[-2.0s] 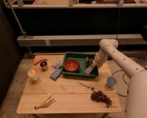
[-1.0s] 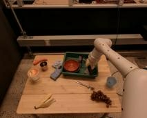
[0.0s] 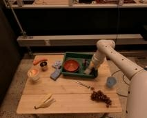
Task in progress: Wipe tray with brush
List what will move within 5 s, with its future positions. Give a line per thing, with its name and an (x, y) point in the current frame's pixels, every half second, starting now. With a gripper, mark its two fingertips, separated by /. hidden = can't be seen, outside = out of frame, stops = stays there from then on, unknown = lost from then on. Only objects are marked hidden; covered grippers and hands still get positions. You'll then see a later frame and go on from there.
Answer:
black brush: (95, 72) (96, 70) (94, 68) (90, 67) (89, 67) (91, 69) (95, 71) (96, 69) (94, 66) (91, 64) (87, 66)
robot's right gripper: (92, 69)/(91, 69) (94, 69)/(93, 69) (93, 65)/(92, 65) (89, 63)/(88, 63) (86, 64)/(86, 64) (89, 67)/(88, 67) (92, 69)/(92, 69) (95, 68)/(94, 68) (94, 64)/(93, 64) (90, 62)/(89, 62) (84, 63)/(83, 63)

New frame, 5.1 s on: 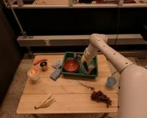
black brush: (86, 66) (89, 68) (92, 69) (95, 68) (95, 66) (93, 66) (91, 68) (92, 69) (94, 69) (96, 68) (95, 66)
robot's right gripper: (84, 63)/(83, 63) (87, 65)/(86, 65) (91, 67)/(90, 67) (93, 66)/(93, 66) (94, 64)/(93, 64) (91, 64)/(90, 64) (89, 65)/(88, 65) (90, 67)/(89, 67) (92, 67)/(92, 67) (95, 66)/(94, 66) (94, 64)/(93, 64)

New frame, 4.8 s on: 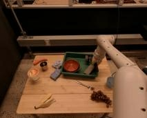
black brush: (96, 67) (93, 65) (90, 66) (91, 68) (94, 70) (97, 70) (98, 68) (95, 66) (94, 67) (93, 68) (93, 70)
robot's right gripper: (95, 65)/(94, 65) (91, 63)/(90, 63) (89, 64)/(88, 64) (89, 66)/(88, 66) (93, 68)/(92, 68) (95, 68)/(94, 68) (96, 66)/(96, 66) (94, 64)/(94, 64) (90, 64)/(90, 64) (89, 66)/(88, 66) (91, 68)/(91, 68)

